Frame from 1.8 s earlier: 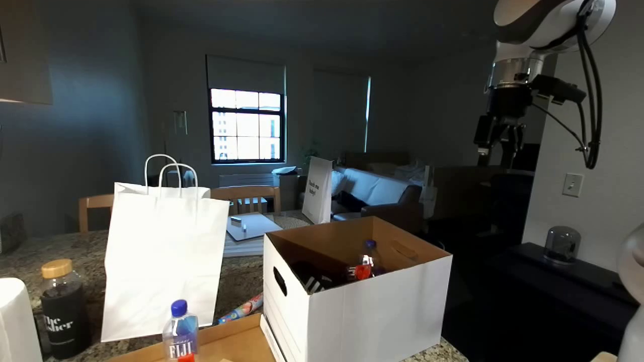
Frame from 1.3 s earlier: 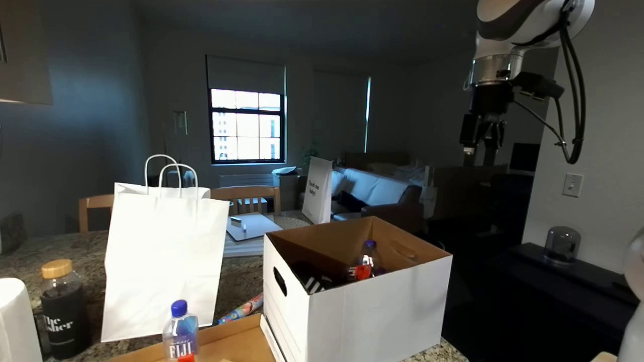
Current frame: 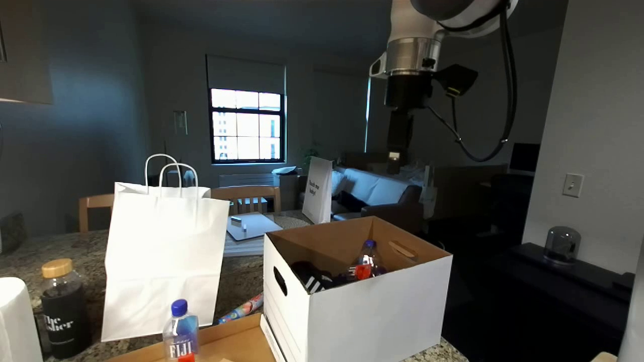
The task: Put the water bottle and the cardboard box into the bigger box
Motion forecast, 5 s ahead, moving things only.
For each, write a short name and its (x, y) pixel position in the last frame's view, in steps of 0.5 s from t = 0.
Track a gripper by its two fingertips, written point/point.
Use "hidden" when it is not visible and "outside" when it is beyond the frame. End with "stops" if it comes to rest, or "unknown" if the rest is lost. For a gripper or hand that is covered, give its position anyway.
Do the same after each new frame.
gripper: (400, 166)/(394, 173) (399, 160)/(390, 166) (376, 167)/(366, 175) (332, 180)/(321, 192) (312, 180)/(301, 192) (308, 190)/(297, 201) (263, 204)/(243, 225) (232, 209)/(207, 238) (235, 201)/(211, 228) (230, 196)/(215, 222) (203, 225)/(193, 252)

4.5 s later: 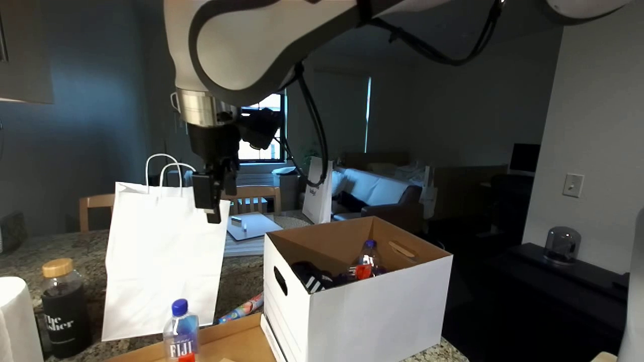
gripper: (231, 195)/(215, 220) (205, 224)/(195, 251) (191, 243)/(181, 268) (205, 254)/(194, 276) (203, 261)/(192, 284) (191, 281)/(181, 304) (187, 287)/(178, 310) (190, 294)/(182, 317) (185, 302)/(179, 319) (166, 298)/(164, 302) (158, 287)/(148, 298)

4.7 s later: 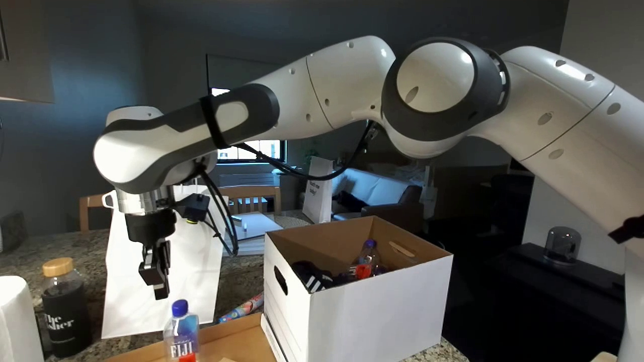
Fiji water bottle: (182, 342) (183, 341) (183, 341) (183, 341) (183, 341) (183, 341) (185, 341) (186, 342) (182, 334) (177, 321) (164, 290)
gripper: (164, 295)/(163, 297) (154, 286)/(136, 302) (174, 260)/(129, 282) (217, 274)/(174, 289) (216, 293)/(173, 307) (202, 307)/(166, 319) (192, 307)/(176, 313) (194, 307)/(178, 314) (186, 300)/(169, 309) (178, 282)/(162, 291) (168, 249)/(151, 257)

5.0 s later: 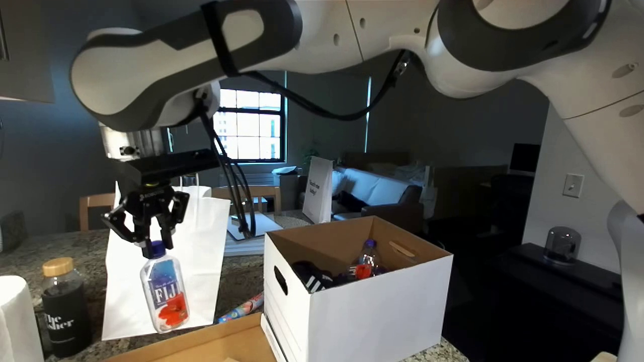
Fiji water bottle: (164, 290) (156, 243) (225, 191) (298, 143) (342, 168) (363, 192) (377, 211) (379, 223) (377, 237) (376, 244) (376, 244)
gripper: (168, 249)/(151, 257) (159, 201)/(142, 208) (215, 122)/(201, 124) (307, 108)/(298, 109) (353, 138)/(345, 139) (375, 164)/(368, 164) (388, 183)/(380, 184) (387, 199)/(380, 200) (385, 201)/(377, 202) (390, 198)/(372, 199) (388, 196)/(368, 198)

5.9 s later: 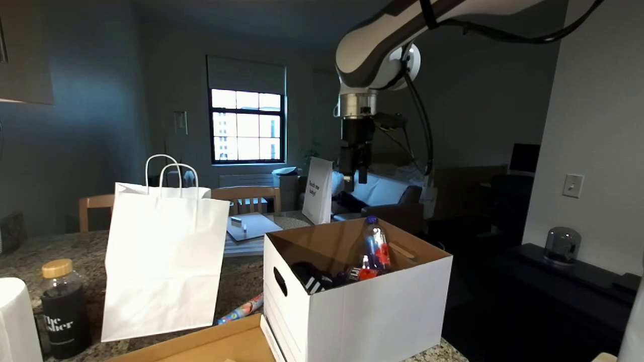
gripper: (362, 183)/(349, 190) (320, 198)/(312, 212) (273, 205)/(266, 223) (236, 229)/(230, 250) (238, 226)/(233, 247) (223, 280)/(219, 312) (189, 317)/(178, 361) outside outside outside outside

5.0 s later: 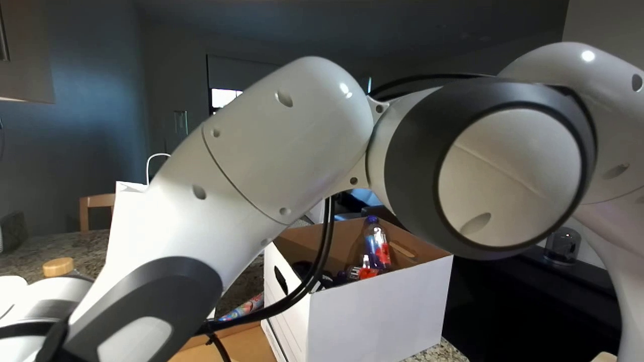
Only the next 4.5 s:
small flat cardboard box: hidden hidden hidden hidden hidden hidden (185, 305) (233, 243) (282, 197) (314, 195)
gripper: outside outside outside outside outside (128, 346)/outside (149, 260)/(138, 274) (216, 198)/(207, 206) (264, 163)/(255, 167) (304, 170)/(296, 173)

